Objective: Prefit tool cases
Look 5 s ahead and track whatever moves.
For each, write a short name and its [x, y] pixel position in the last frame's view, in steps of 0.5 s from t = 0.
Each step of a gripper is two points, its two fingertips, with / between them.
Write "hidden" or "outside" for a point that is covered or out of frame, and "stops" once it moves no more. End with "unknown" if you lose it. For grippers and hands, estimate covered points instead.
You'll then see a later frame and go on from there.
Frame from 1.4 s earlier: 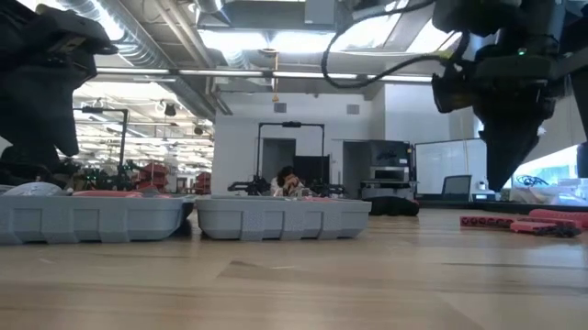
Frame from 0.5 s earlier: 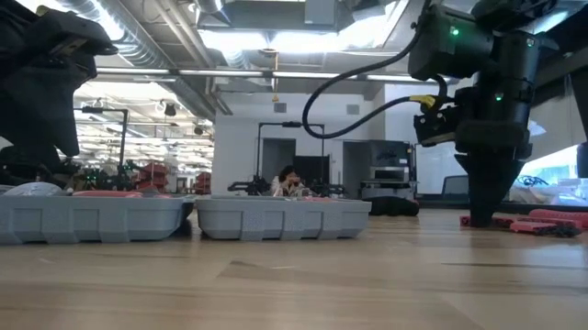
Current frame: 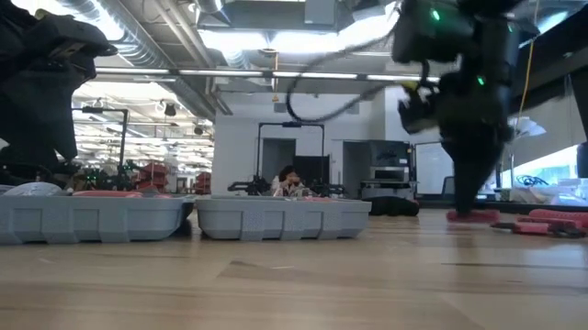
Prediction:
red screwdriver bit holder: [473, 216] [471, 218] [468, 220] [466, 221] [467, 221] [469, 221] [473, 217] [456, 208] [362, 225] stops
open gray tool case: [178, 218] [178, 218] [178, 218] [178, 218] [178, 218] [178, 218] [178, 218] [178, 218] [174, 218] [168, 218] [164, 218]
robot's left gripper: [60, 164]/[75, 156] [62, 163]/[77, 155] [62, 163]/[77, 155] [62, 163]/[77, 155] [62, 163]/[76, 155] [62, 164]/[76, 156] [70, 165]/[84, 158] [70, 165]/[84, 158] [62, 167]/[76, 161] [33, 215]/[48, 206] [32, 217]/[50, 206]
robot's right gripper: [463, 210]/[464, 210] [421, 165]/[421, 165] [447, 185]/[460, 189] [454, 208]/[475, 211] [454, 230]/[477, 231] [471, 231]/[476, 231] [474, 226]/[478, 226] [437, 186]/[442, 188] [298, 130]/[298, 131] [409, 154]/[411, 162] [398, 192]/[382, 196]

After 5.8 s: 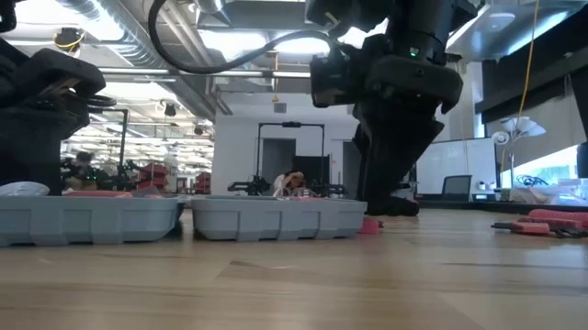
red screwdriver bit holder: [364, 225] [363, 226] [361, 227] [358, 225] hidden hidden hidden hidden hidden hidden [362, 185]
robot's right gripper: [370, 211]/[363, 210] [372, 230]/[360, 222] [369, 232]/[361, 224] [360, 222]/[356, 214] [358, 194]/[355, 191] [340, 186]/[368, 192] [336, 200]/[381, 210] [328, 218]/[374, 227] [332, 219]/[374, 227] [346, 220]/[348, 221] [353, 205]/[353, 205]

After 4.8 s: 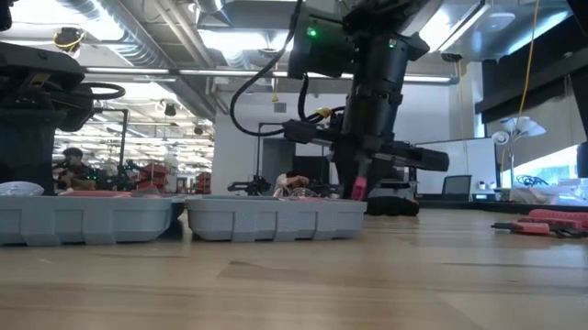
red screwdriver bit holder: [356, 195] [344, 165] [298, 151] [278, 166] [285, 174] [283, 188] [281, 197] [278, 198] [275, 198] stops
open gray tool case: [169, 219] [169, 219] [164, 220] stops
robot's left gripper: [35, 214]/[46, 204] [34, 214]/[45, 205] [31, 215]/[42, 206] [17, 218]/[27, 209] stops
robot's right gripper: [350, 221]/[351, 221] [348, 187]/[348, 187] [277, 167]/[278, 167] [274, 186]/[274, 186] [277, 186]/[280, 188] [299, 183]/[323, 194] [308, 178]/[308, 179] [287, 198]/[287, 198] [274, 183]/[274, 183] [285, 174]/[285, 174] [287, 202]/[287, 202]

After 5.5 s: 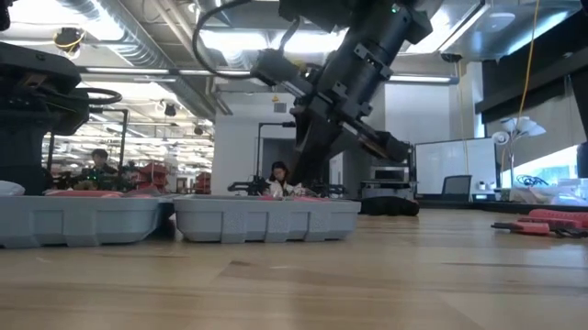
red screwdriver bit holder: [269, 200] [269, 200] [269, 200] [269, 200] hidden hidden hidden [280, 197] stops
robot's left gripper: [18, 218]/[31, 208] [21, 218]/[34, 207] [22, 217]/[35, 207] [24, 217]/[36, 207] [24, 217]/[37, 207] [24, 218]/[36, 208] [25, 218]/[38, 208] [30, 217]/[42, 208] [40, 215]/[52, 207] [45, 215]/[58, 206] [48, 215]/[61, 206]
robot's right gripper: [293, 184]/[293, 184] [294, 196]/[294, 196] [278, 202]/[278, 202] [283, 197]/[283, 197] [282, 207]/[282, 207] [270, 220]/[270, 220] [267, 208]/[267, 208] [291, 173]/[291, 173] [293, 170]/[298, 173] [287, 188]/[287, 189] [287, 192]/[287, 192]

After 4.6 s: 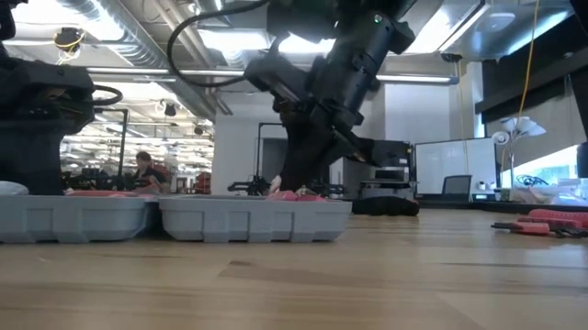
robot's right gripper: [288, 193]/[288, 193] [288, 192]/[288, 192] [283, 186]/[283, 186] [285, 195]/[285, 195] [282, 193]/[282, 193] [280, 194]/[280, 194] [304, 179]/[304, 179] [304, 193]/[304, 193] [310, 194]/[310, 194] [290, 205]/[290, 205] [270, 185]/[270, 185]

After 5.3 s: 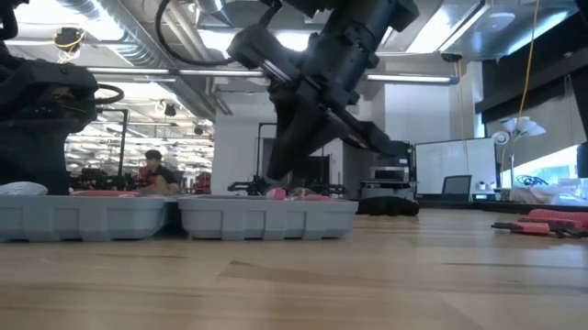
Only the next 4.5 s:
red screwdriver bit holder: [277, 195] [277, 195] [280, 197] [279, 199] [272, 198] [271, 198] [274, 199] [301, 196] [302, 196] [291, 197]
open gray tool case: [169, 218] [169, 218] [176, 218] [180, 218] [175, 217] [173, 217] [178, 217] [187, 216] [192, 216] [185, 216]
robot's right gripper: [276, 178]/[276, 178] [273, 180]/[273, 180] [270, 205]/[270, 205] [278, 193]/[278, 193] [292, 177]/[292, 177] [256, 183]/[256, 183] [251, 195]/[251, 195] [294, 200]/[294, 200] [297, 192]/[297, 192] [292, 174]/[292, 174]

